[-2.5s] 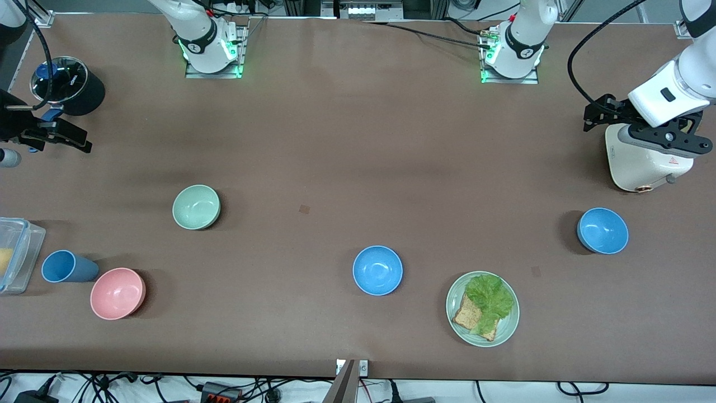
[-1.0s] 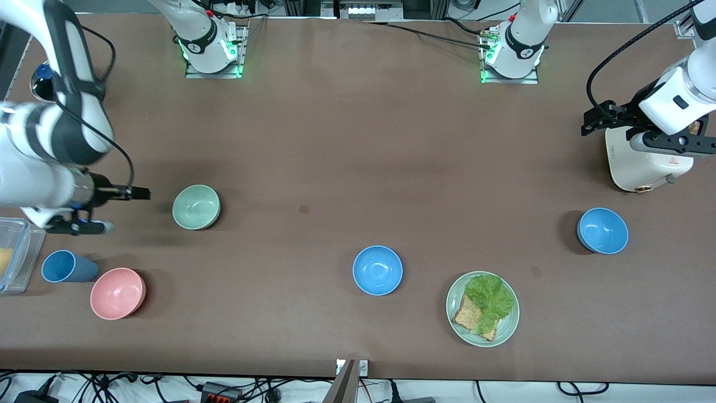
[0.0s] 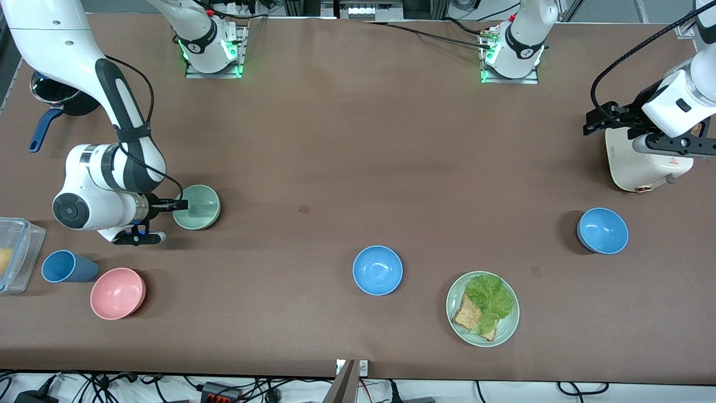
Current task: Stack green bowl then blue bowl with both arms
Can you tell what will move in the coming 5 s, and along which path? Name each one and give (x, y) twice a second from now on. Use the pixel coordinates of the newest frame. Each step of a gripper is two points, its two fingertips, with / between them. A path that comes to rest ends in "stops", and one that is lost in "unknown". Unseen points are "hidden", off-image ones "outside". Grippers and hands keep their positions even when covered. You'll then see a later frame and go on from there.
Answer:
green bowl: (196, 207) (196, 207) (238, 211) (305, 196) (346, 179) (355, 174) stops
robot's left gripper: (585, 132)/(626, 136) (587, 132)/(627, 136) (590, 134)/(629, 137) (612, 153)/(647, 151) (619, 189)/(651, 184) (614, 214)/(643, 211) (611, 230)/(640, 228) (611, 237)/(639, 235) (621, 234)/(650, 236) (614, 240)/(641, 241) (615, 242)/(629, 243)
robot's right gripper: (158, 204)/(185, 204) (174, 206)/(178, 206) (204, 217)/(205, 217) (290, 195)/(292, 195) (322, 181)/(324, 181) (338, 172)/(340, 172) (325, 185)/(347, 183) (247, 185)/(284, 188) (176, 194)/(213, 203) (105, 199)/(144, 209) (36, 191)/(80, 197)

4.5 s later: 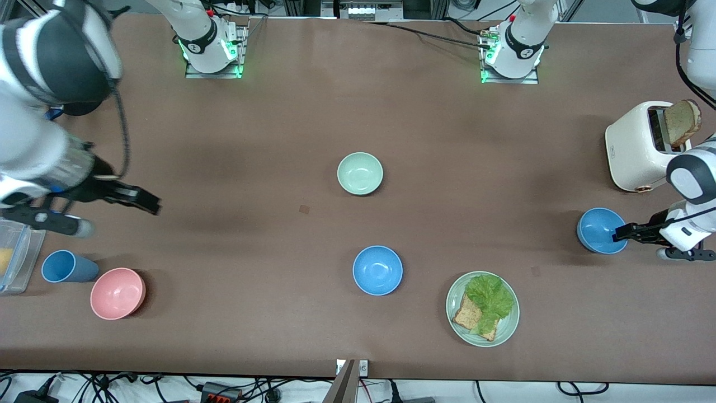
blue bowl: (603, 231) (598, 230) (593, 230) (588, 220) (563, 196) (490, 183) (410, 179) (370, 179) (362, 175) (360, 169) (360, 168)
robot's left gripper: (615, 240)/(642, 241) (615, 242)/(630, 243) (615, 237)/(616, 237) (605, 227)/(606, 227) (585, 204)/(586, 204) (502, 177)/(504, 177) (420, 176)/(422, 175) (387, 172)/(388, 172) (382, 170)/(383, 169) (379, 161)/(381, 161) (377, 160)/(382, 158)
robot's right gripper: (113, 199)/(152, 209) (37, 191)/(81, 198) (35, 185)/(79, 189) (45, 170)/(87, 173) (54, 165)/(95, 167) (54, 163)/(96, 165) stops

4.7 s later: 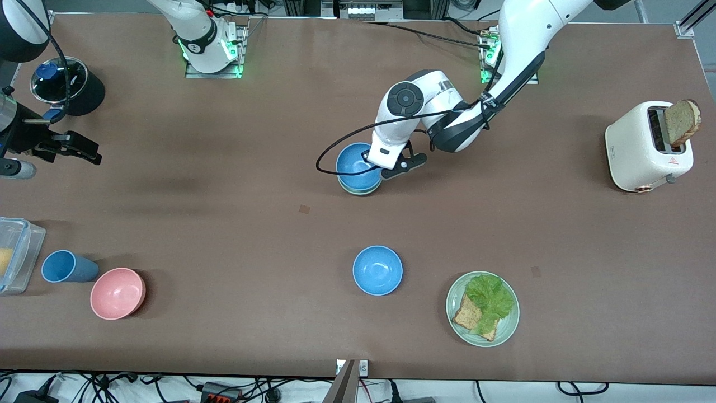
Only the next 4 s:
robot's left gripper: (379, 160)/(380, 159) (375, 163)/(386, 159) (386, 167)/(399, 162) (418, 176)/(435, 173) (484, 195)/(510, 202) (528, 177)/(559, 192) (568, 154)/(608, 162) (588, 134)/(629, 136) (566, 134)/(607, 135)

